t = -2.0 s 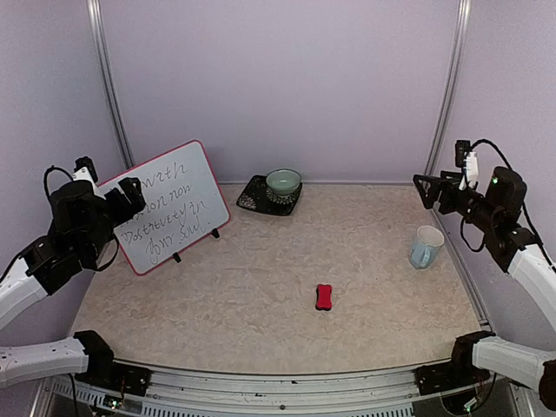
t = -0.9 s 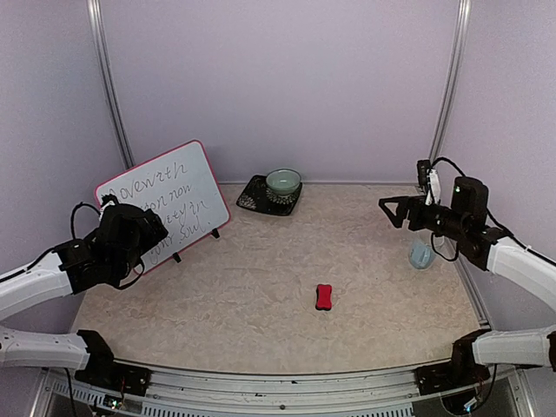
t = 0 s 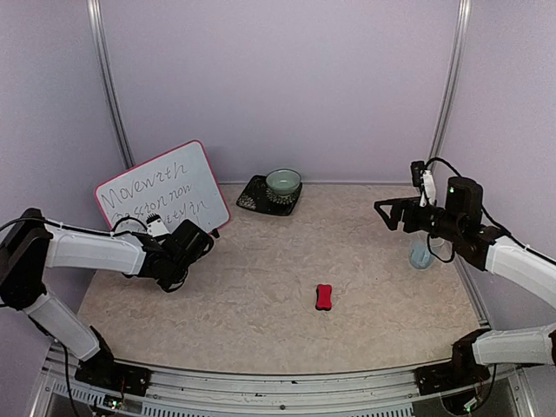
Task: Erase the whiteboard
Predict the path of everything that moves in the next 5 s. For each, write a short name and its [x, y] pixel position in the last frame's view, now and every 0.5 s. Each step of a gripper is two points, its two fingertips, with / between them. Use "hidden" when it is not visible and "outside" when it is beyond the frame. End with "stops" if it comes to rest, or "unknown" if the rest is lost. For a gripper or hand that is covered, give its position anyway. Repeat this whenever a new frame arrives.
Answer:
pink-framed whiteboard: [165, 204] [165, 204] [165, 204] [165, 204] [165, 204] [165, 203] [165, 202] [169, 204] [182, 208] [203, 214] [218, 218]
robot's left gripper: [156, 258]/[184, 243] [162, 255]/[187, 243] [162, 261]/[186, 248] [165, 266]/[184, 255] [166, 263]/[181, 255] [169, 260]/[181, 253] [173, 257]/[179, 254] [178, 258]/[182, 256] [189, 263]/[193, 261] [208, 272]/[212, 270] [231, 280]/[236, 278]
robot's right gripper: [376, 204]/[400, 201] [376, 203]/[400, 200] [376, 203]/[401, 199] [376, 203]/[400, 199] [376, 203]/[400, 199] [375, 203]/[400, 199] [375, 203]/[399, 199] [375, 204]/[398, 199] [374, 204]/[397, 200] [357, 224]/[383, 219] [352, 235]/[381, 232]

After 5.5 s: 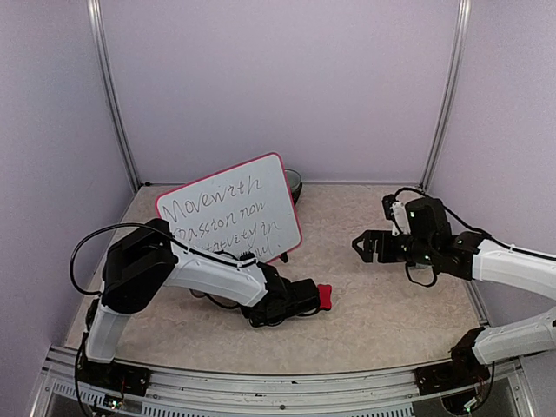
robot's left gripper: [243, 293]/[263, 286] [240, 273]/[281, 259] [176, 232]/[220, 218] [115, 197]/[145, 179] [137, 194]/[161, 186] [154, 190]/[171, 185] stops
robot's right gripper: [353, 243]/[383, 243] [354, 249]/[384, 253] [340, 258]/[371, 259] [314, 281]/[347, 275] [314, 282]/[348, 276] [313, 289]/[341, 286] [313, 295]/[329, 293] [310, 295]/[329, 291] [314, 299]/[331, 295] stops

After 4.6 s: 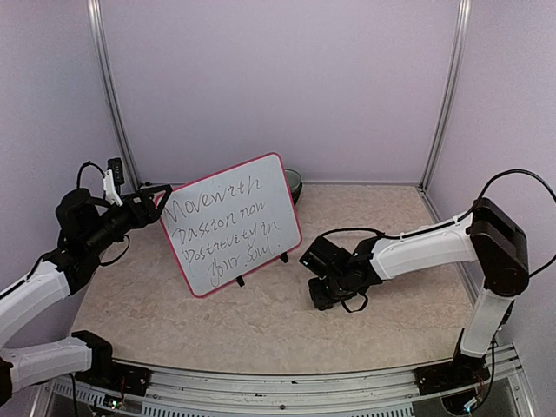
pink-framed whiteboard: [232, 222] [232, 222] [232, 222] [232, 222] [232, 222] [234, 222] [239, 223] [244, 225] stops
red eraser: [323, 297] [322, 297] [296, 260] [264, 215] [254, 212] [251, 215] [250, 216] [249, 216] [229, 212] [208, 214] [196, 218]
robot's left gripper: [151, 192]/[169, 187] [151, 193]/[168, 187] [144, 189]/[163, 181] [145, 196]/[157, 190] [161, 189]/[167, 186] [161, 190]/[165, 188] [169, 193]/[170, 192] [181, 202]/[183, 202] [177, 201]/[185, 199] [179, 201]/[185, 200] [182, 202]/[185, 202]
robot's right gripper: [314, 297]/[330, 292] [316, 297]/[326, 294] [291, 260]/[300, 256] [257, 214]/[266, 208] [250, 218]/[259, 211] [247, 221]/[256, 213] [246, 221]/[255, 213] [246, 221]/[254, 213] [227, 217]/[235, 209] [201, 222]/[210, 213] [194, 224]/[203, 216]

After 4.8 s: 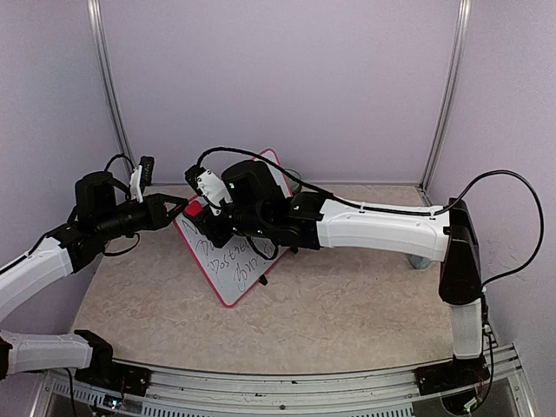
red eraser: [196, 215] [195, 222] [190, 225] [190, 229] [196, 244] [192, 235] [193, 232] [204, 248] [199, 217] [203, 228] [210, 229]
robot's right gripper: [194, 221]/[204, 212] [192, 229]/[202, 220] [189, 231]/[199, 223] [189, 228]/[199, 219] [199, 250]/[209, 242] [194, 238]/[204, 230] [194, 232]/[203, 224] [208, 251]/[216, 243] [201, 217]/[210, 209] [203, 232]/[212, 224] [210, 235]/[219, 227]

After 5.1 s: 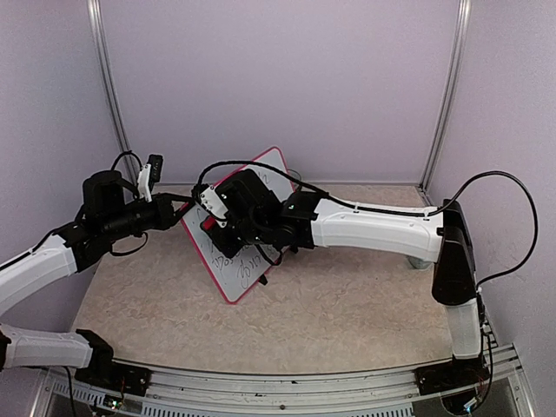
pink-framed whiteboard: [248, 222] [255, 226] [261, 230] [276, 235] [285, 237] stops
red eraser: [211, 228] [265, 198] [275, 199] [261, 214] [246, 230] [252, 243] [249, 235] [245, 229] [247, 231] [248, 232] [253, 225]
robot's left gripper: [191, 201]/[193, 201] [199, 205]/[200, 205] [204, 209]/[205, 209] [223, 215]/[224, 214] [232, 215]/[234, 215] stops
robot's right gripper: [212, 235]/[221, 226] [262, 205]/[273, 197] [274, 203]/[284, 196] [255, 228]/[265, 220] [244, 237]/[253, 227] [250, 247]/[260, 238] [250, 242]/[258, 234] [245, 233]/[254, 225] [246, 236]/[255, 228] [249, 238]/[258, 230] [254, 227]/[264, 219]

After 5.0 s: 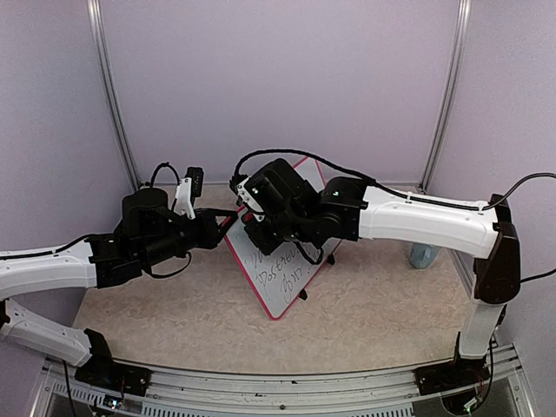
red eraser: [253, 225] [250, 229] [250, 230] [262, 219] [258, 223] [256, 223] [261, 216] [264, 218] [268, 222] [268, 219] [263, 207]
robot's right gripper: [254, 227]/[264, 219] [247, 235]/[256, 226] [250, 232]/[259, 224] [263, 221]/[273, 213] [257, 225]/[266, 217] [255, 224]/[265, 216] [261, 218]/[271, 211] [261, 219]/[271, 212] [267, 225]/[277, 218] [265, 217]/[274, 210] [265, 214]/[275, 207]

